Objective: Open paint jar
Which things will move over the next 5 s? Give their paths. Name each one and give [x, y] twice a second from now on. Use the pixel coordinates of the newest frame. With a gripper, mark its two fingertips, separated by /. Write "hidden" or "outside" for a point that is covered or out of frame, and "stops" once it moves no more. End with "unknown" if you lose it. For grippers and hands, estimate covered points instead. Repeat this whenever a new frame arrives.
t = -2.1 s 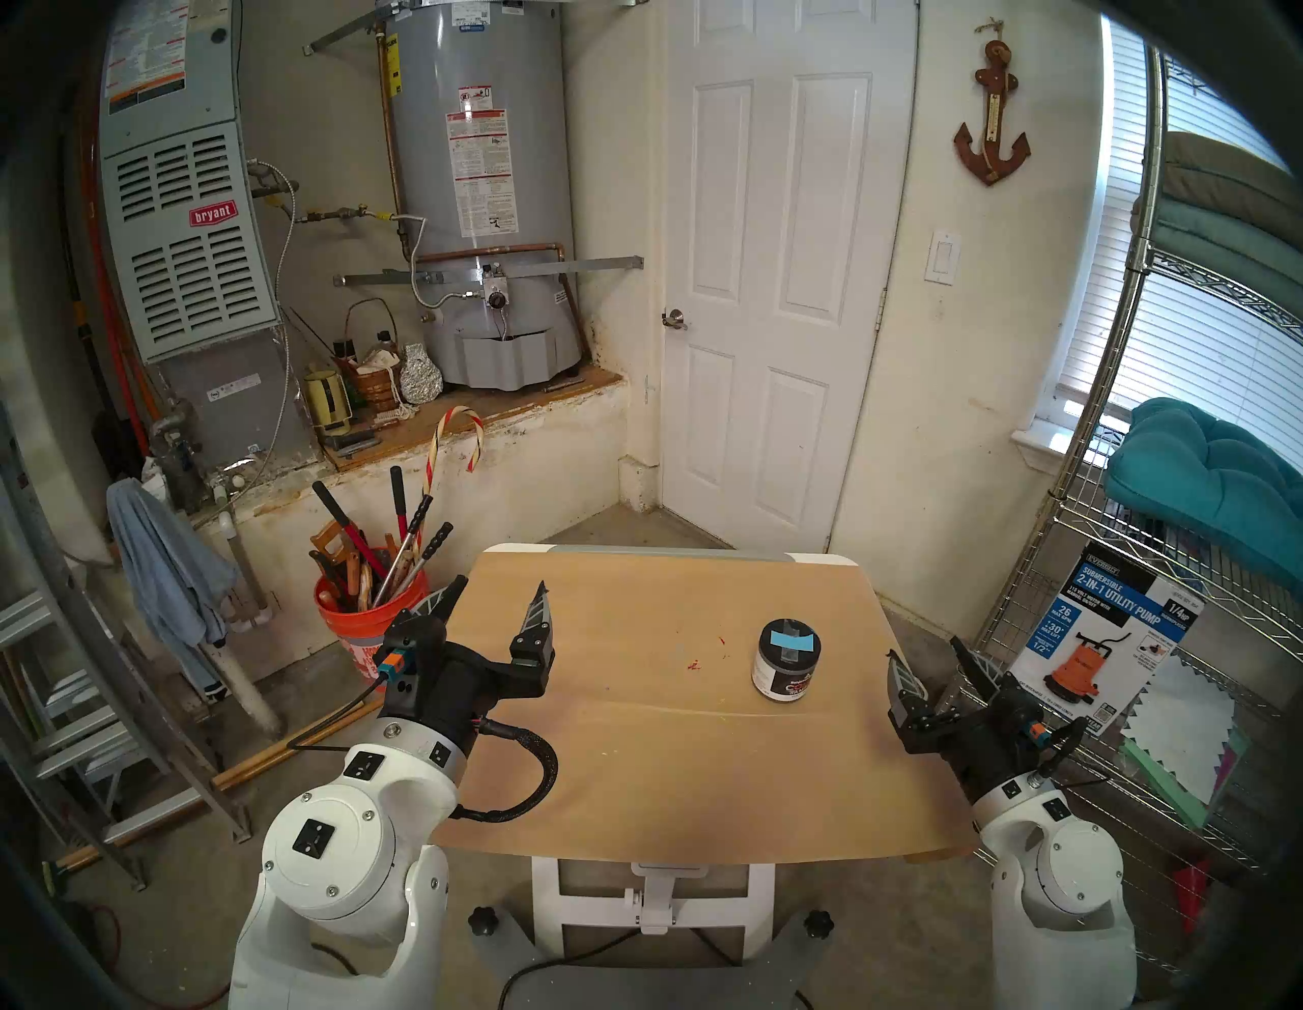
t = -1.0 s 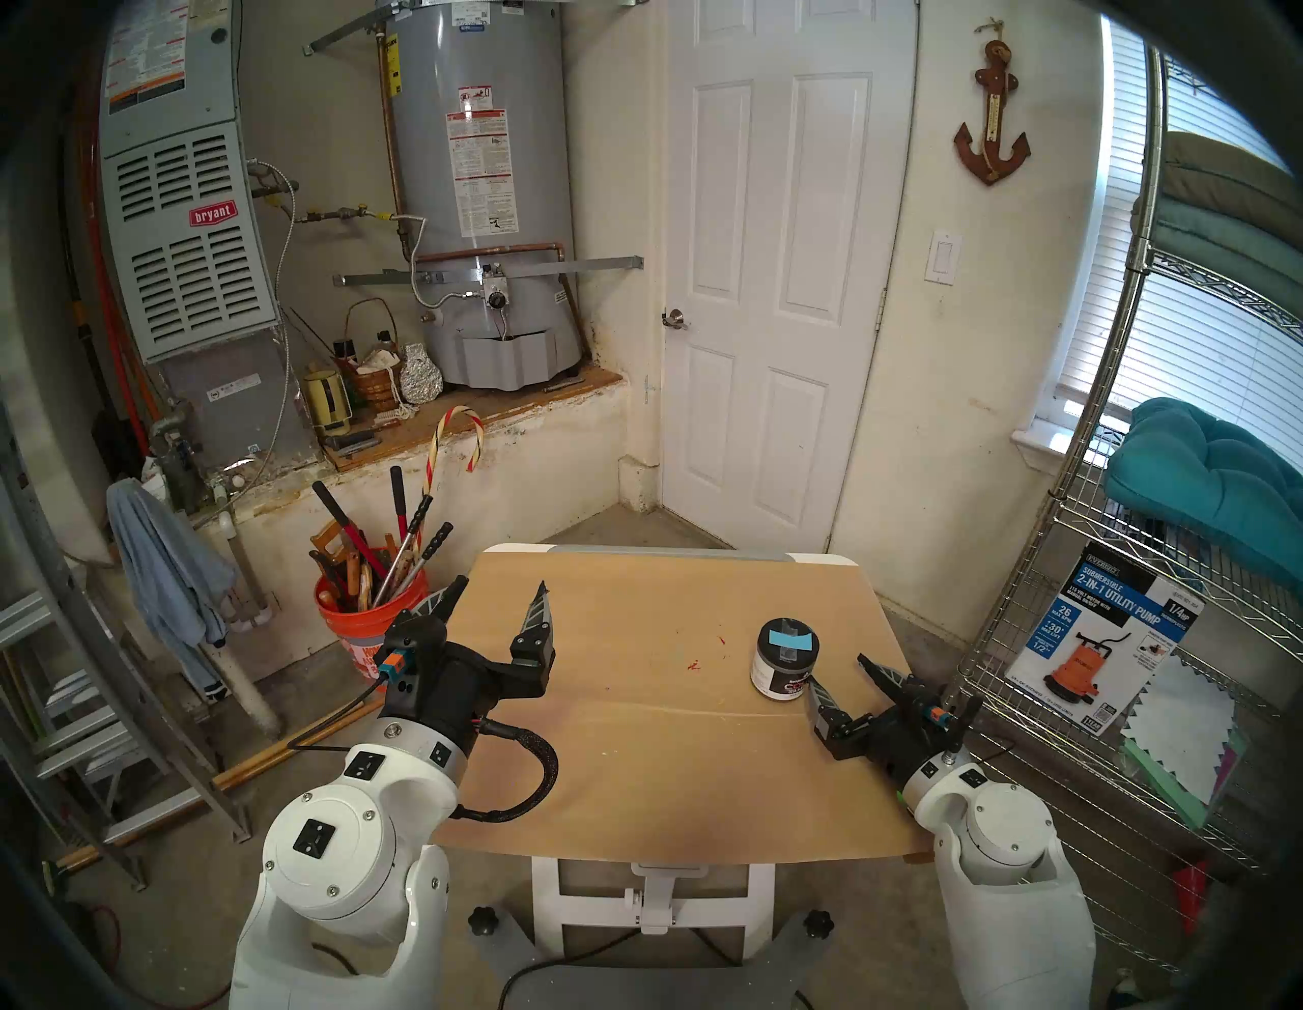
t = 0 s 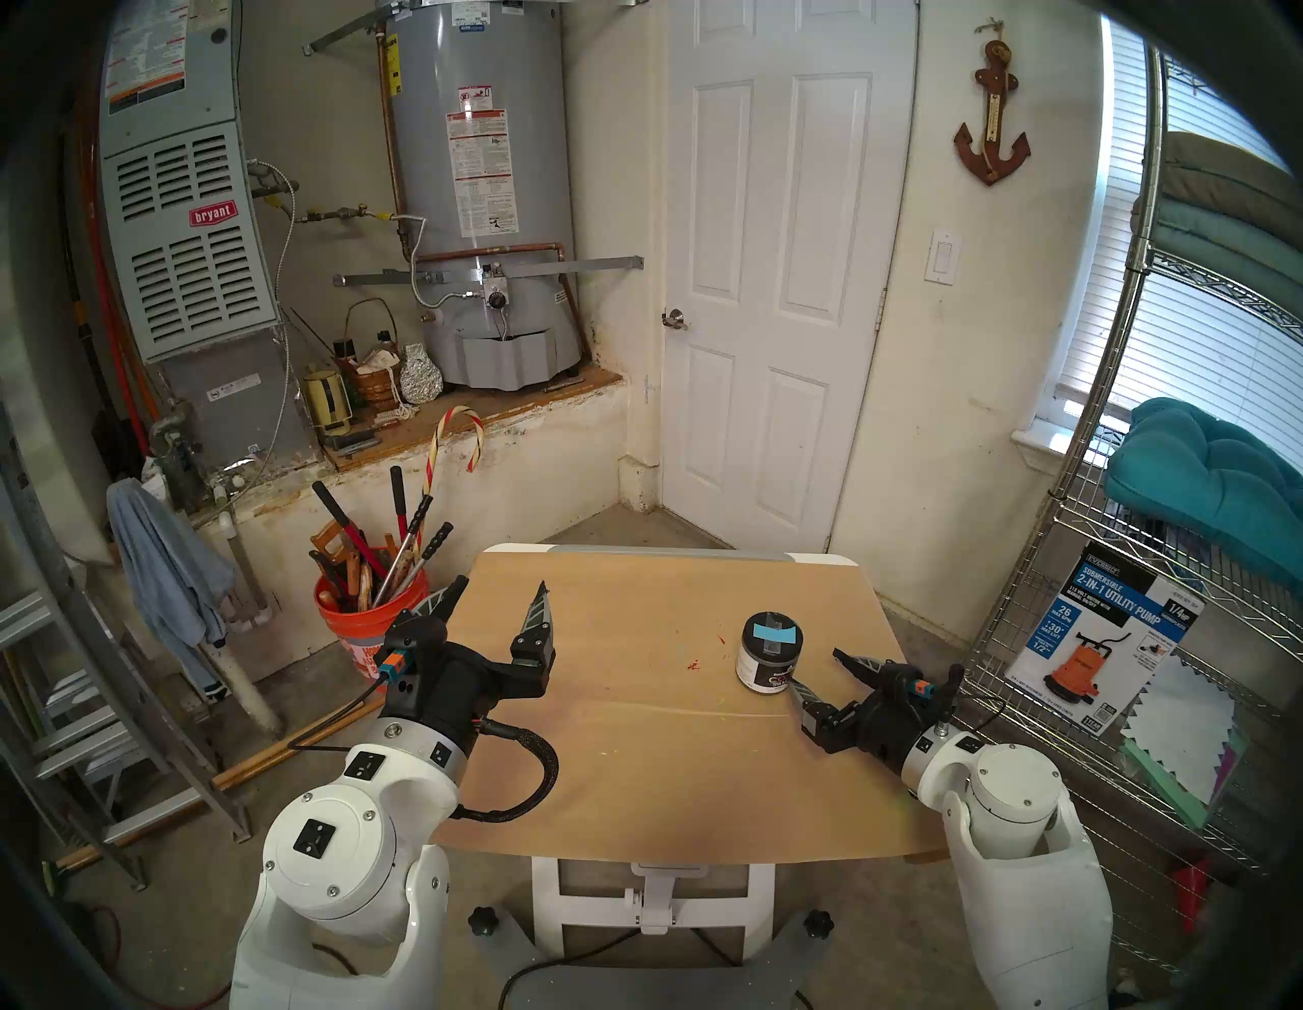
paint jar with black lid: [768, 652] [765, 650] [763, 649] [763, 649] [763, 648] [755, 652] [734, 667] [706, 679] [674, 686] [660, 688] [658, 688]
robot's right gripper: [834, 655]/[787, 677] [802, 667]/[756, 689] [782, 650]/[737, 674] [773, 638]/[729, 663] [765, 624]/[722, 652] [753, 621]/[712, 652] [730, 633]/[690, 668] [694, 638]/[652, 675] [658, 642]/[615, 681] [642, 635]/[597, 673] [642, 636]/[597, 673]

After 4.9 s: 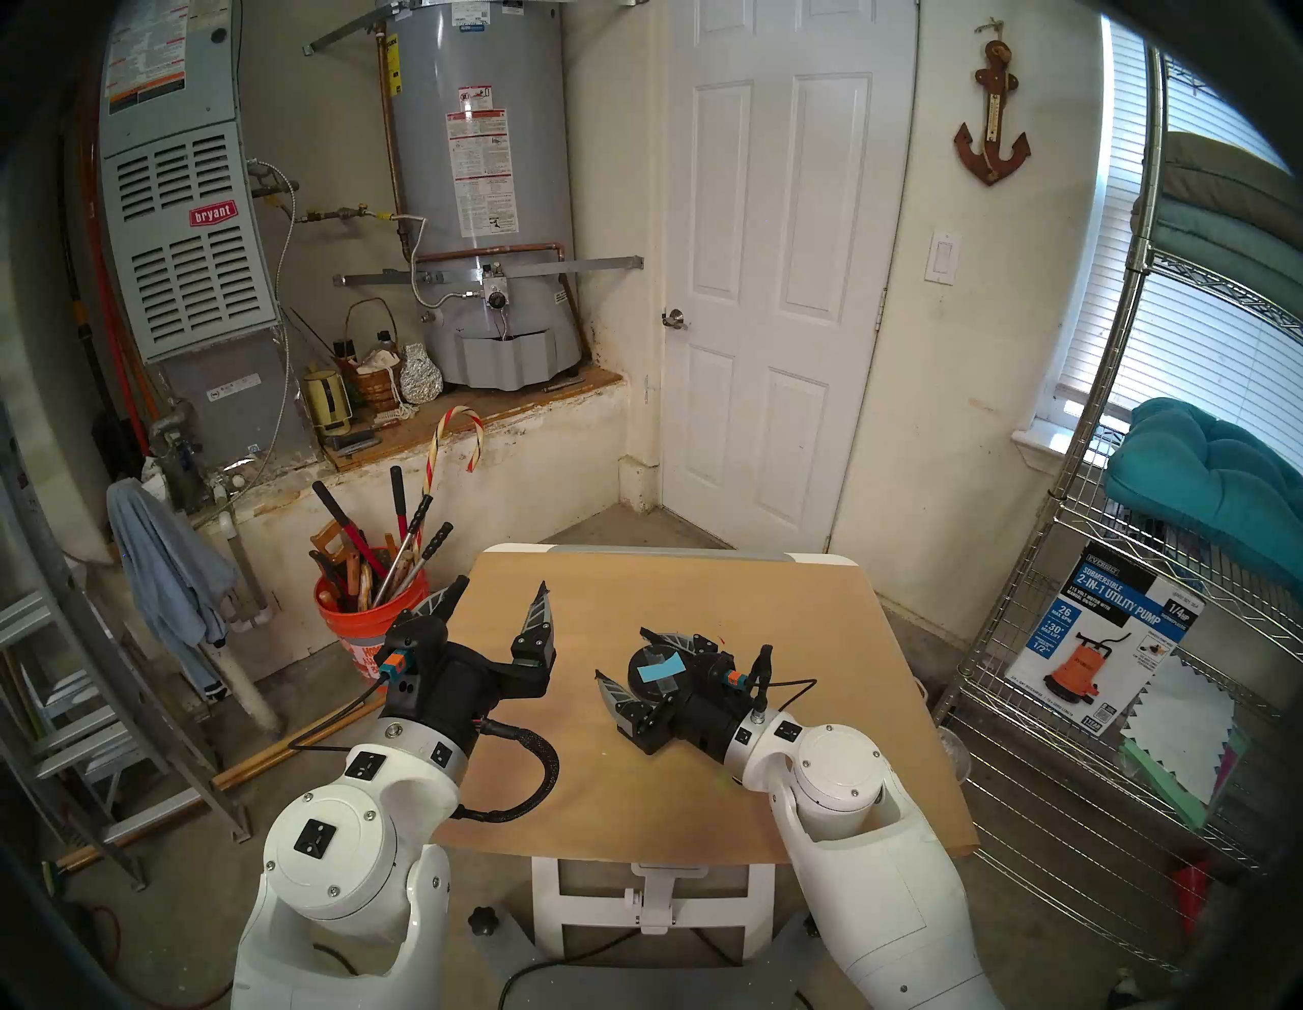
paint jar with black lid: [658, 688] [658, 688] [658, 688] [658, 688] [657, 689] [657, 692] [674, 692] [686, 697] stops
robot's right gripper: [641, 636]/[597, 673] [642, 635]/[597, 673] [643, 635]/[598, 672] [643, 634]/[598, 672] [643, 633]/[598, 671] [644, 645]/[600, 685] [676, 651]/[632, 691] [715, 670]/[678, 708] [697, 672]/[660, 712] [691, 655]/[652, 692] [707, 600]/[661, 632]

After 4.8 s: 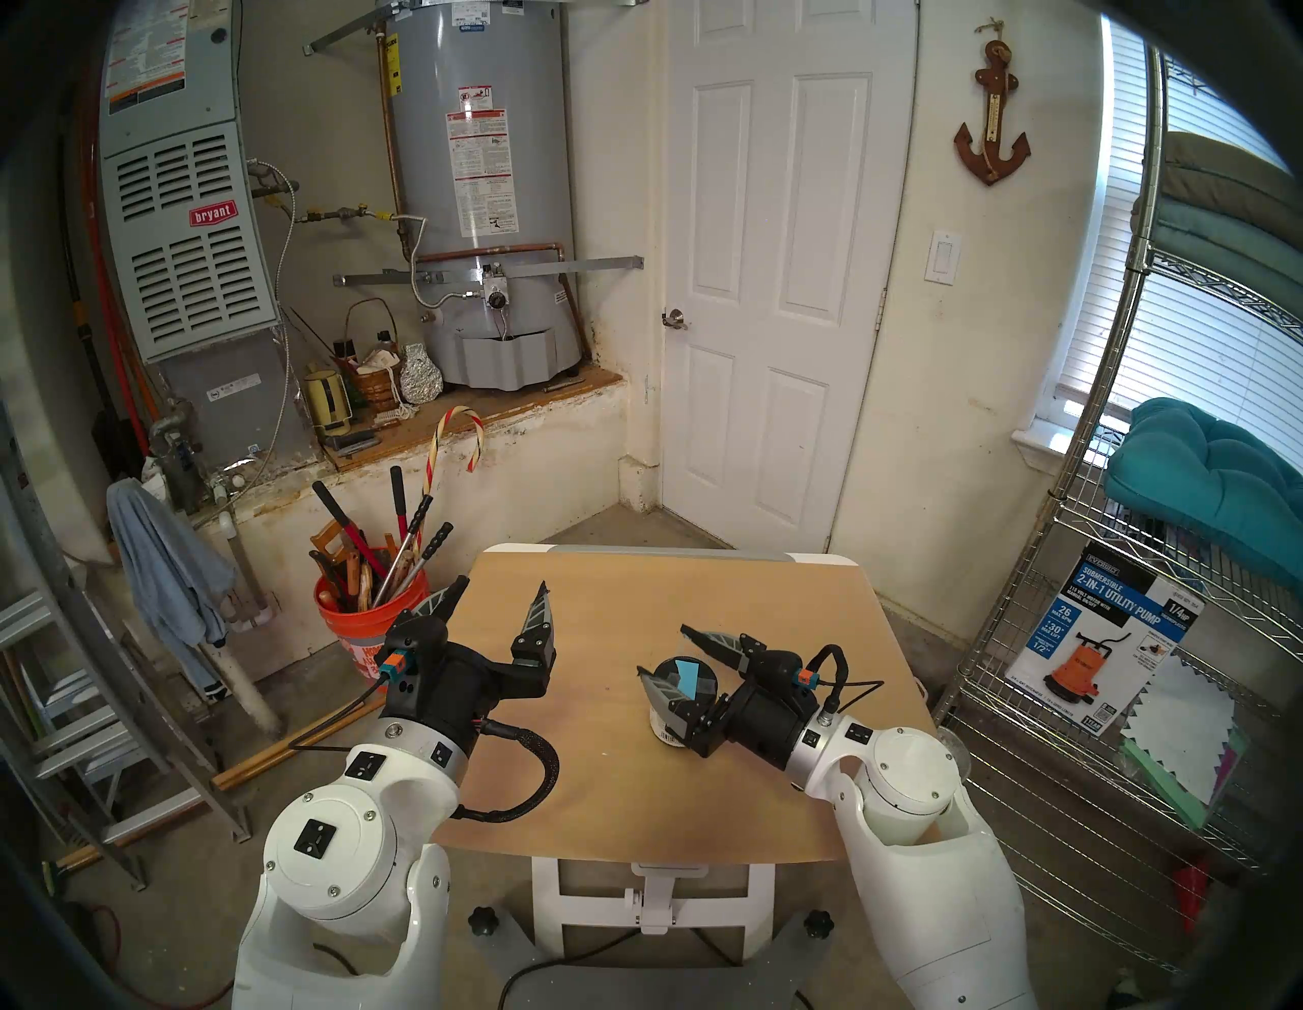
paint jar with black lid: [682, 700] [682, 700] [682, 700] [682, 700] [682, 700] [682, 700] [689, 692] [692, 684] [688, 676] stops
robot's left gripper: [467, 581]/[543, 587] [465, 581]/[540, 587] [510, 631]/[583, 654] [578, 699]/[645, 736] [602, 714]/[662, 757] [622, 698]/[675, 743] [643, 675]/[693, 716] [663, 664]/[712, 704] [672, 651]/[719, 688] [673, 639]/[715, 670] [679, 651]/[709, 675]
robot's right gripper: [679, 643]/[639, 680] [761, 558]/[711, 583] [800, 558]/[750, 579] [787, 565]/[737, 587] [779, 563]/[730, 586] stops

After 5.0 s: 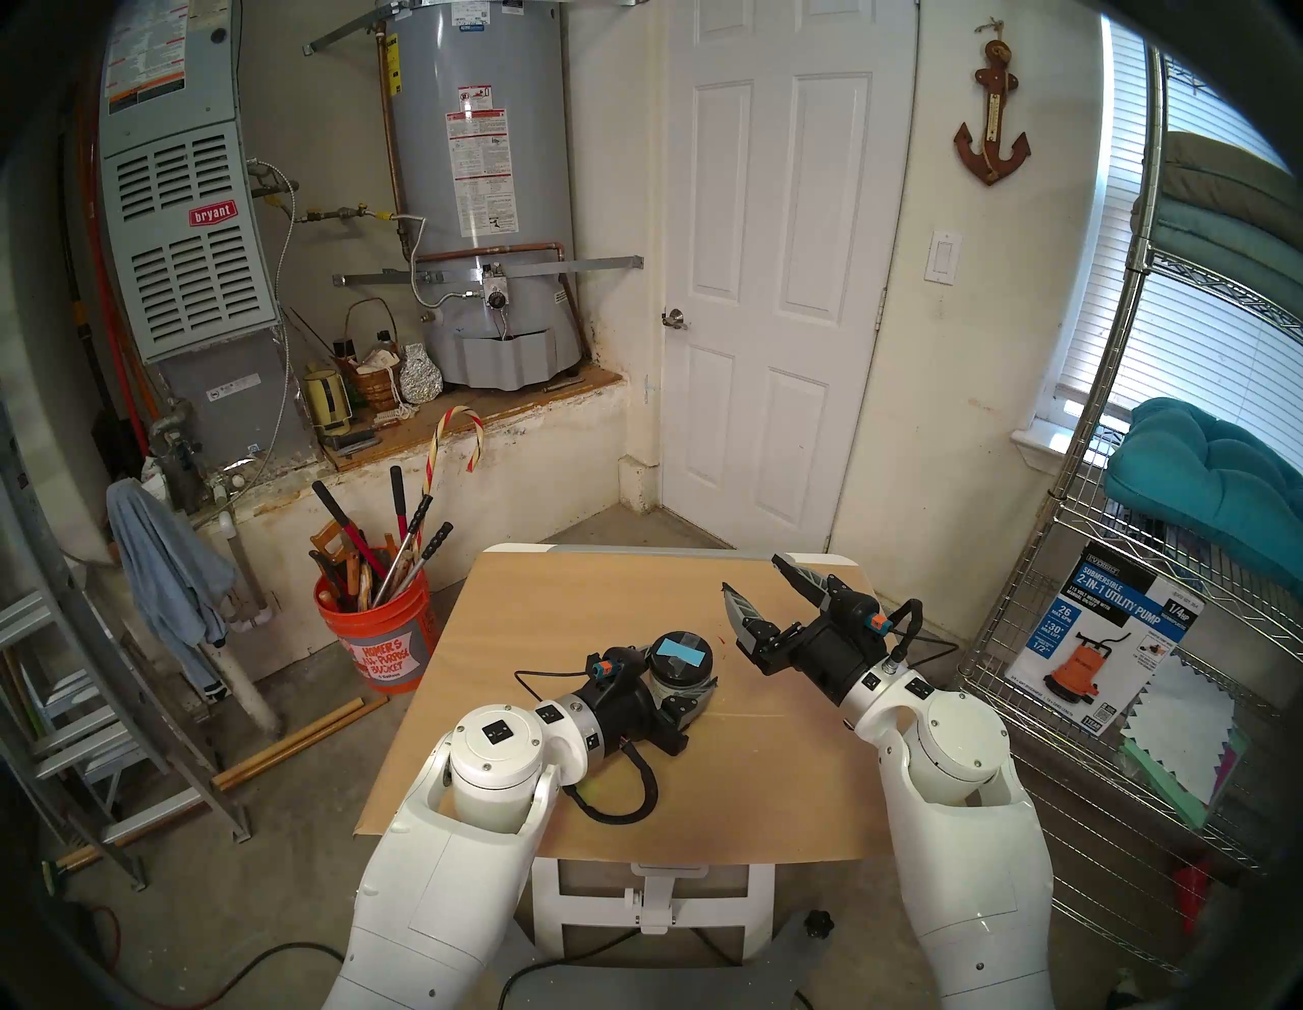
paint jar with black lid: [678, 676] [641, 682] stops
robot's left gripper: [679, 651]/[709, 675] [646, 660]/[673, 688] [638, 659]/[662, 689] [641, 659]/[663, 690] [643, 662]/[664, 694] [645, 664]/[665, 696] [647, 666]/[667, 699] [645, 667]/[665, 700] [642, 662]/[662, 694] [637, 661]/[663, 699] [631, 671]/[659, 717]
robot's right gripper: [773, 563]/[724, 586] [745, 577]/[699, 606] [700, 599]/[662, 636] [674, 617]/[640, 661] [658, 627]/[623, 673] [652, 635]/[617, 678] [641, 643]/[606, 687] [639, 640]/[602, 680] [643, 641]/[606, 680] stops

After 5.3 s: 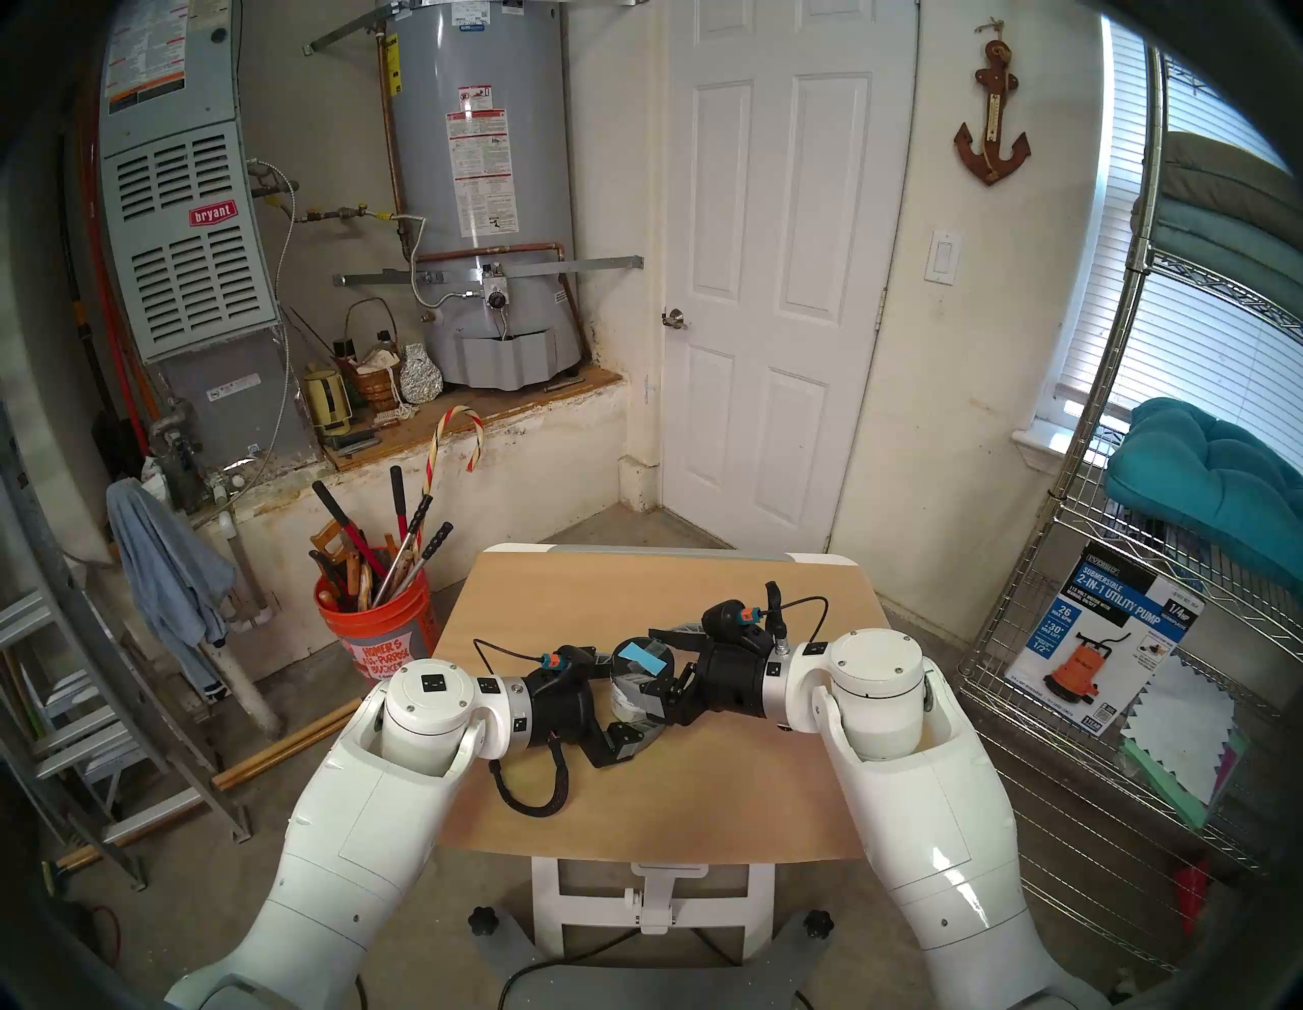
robot's left gripper: [638, 669]/[667, 716] [638, 663]/[667, 706] [644, 673]/[664, 706] [646, 678]/[665, 709] [647, 682]/[666, 713] [646, 682]/[666, 714] [642, 681]/[661, 712] [640, 685]/[658, 717] [644, 694]/[659, 728] [647, 702]/[659, 737] [649, 710]/[658, 747]
robot's right gripper: [652, 637]/[615, 675] [653, 642]/[616, 680] [650, 642]/[614, 680] [645, 646]/[609, 685] [645, 653]/[613, 688] [637, 661]/[619, 690] [617, 661]/[608, 696] [610, 667]/[609, 702] [613, 676]/[615, 711] [616, 681]/[620, 718] [616, 690]/[623, 727]

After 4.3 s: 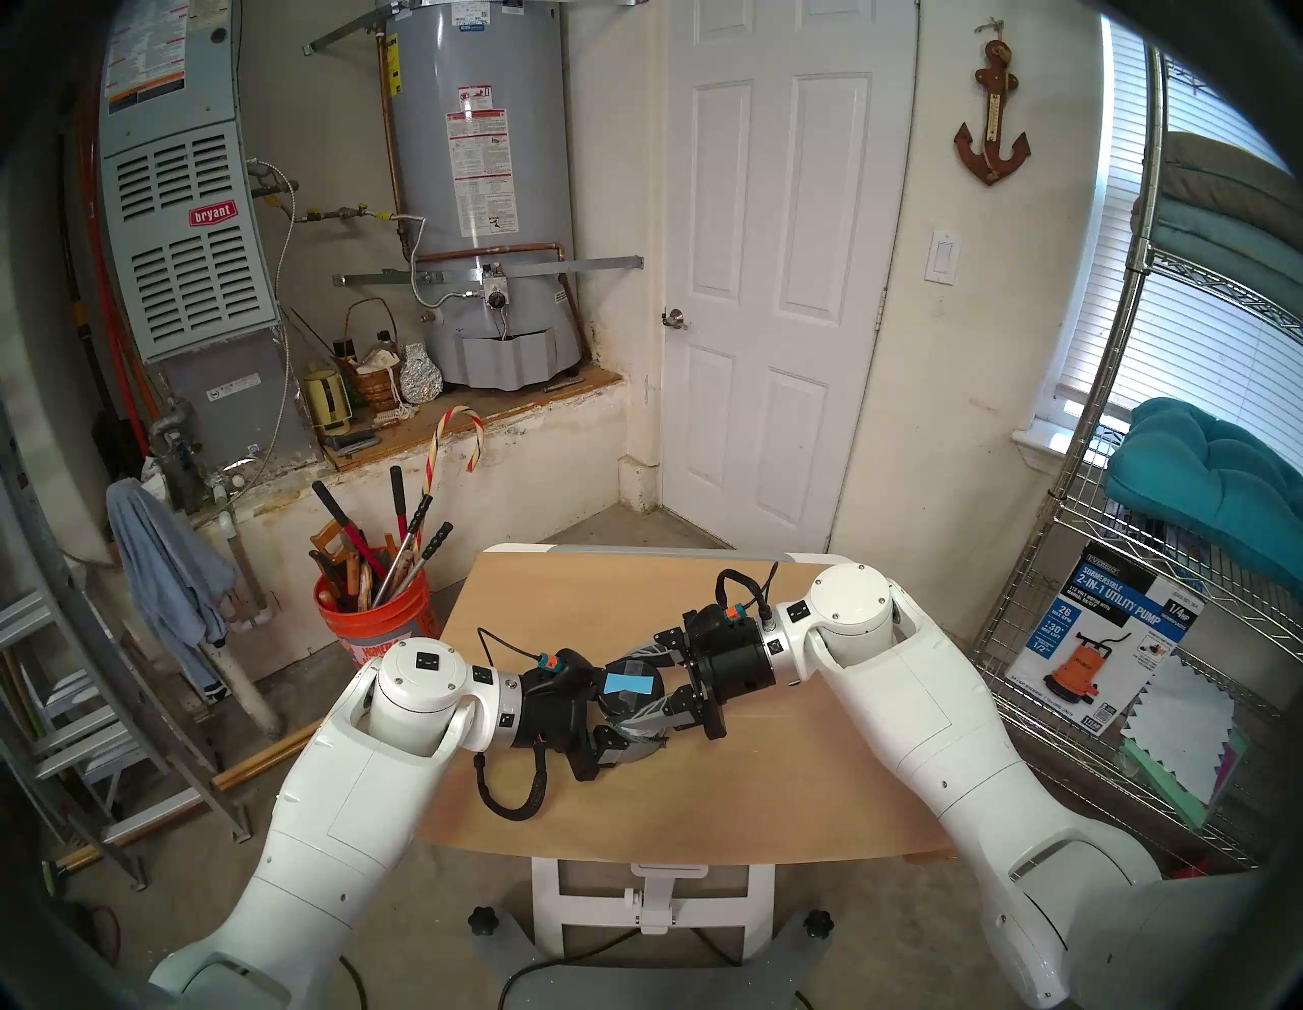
robot's right gripper: [615, 678]/[618, 714] [617, 687]/[622, 724] [614, 696]/[624, 744] [622, 679]/[626, 743] [630, 674]/[623, 738] [613, 659]/[594, 720] [644, 620]/[617, 669] [645, 642]/[615, 689] [647, 642]/[616, 690] [645, 641]/[612, 687] [628, 663]/[612, 697]

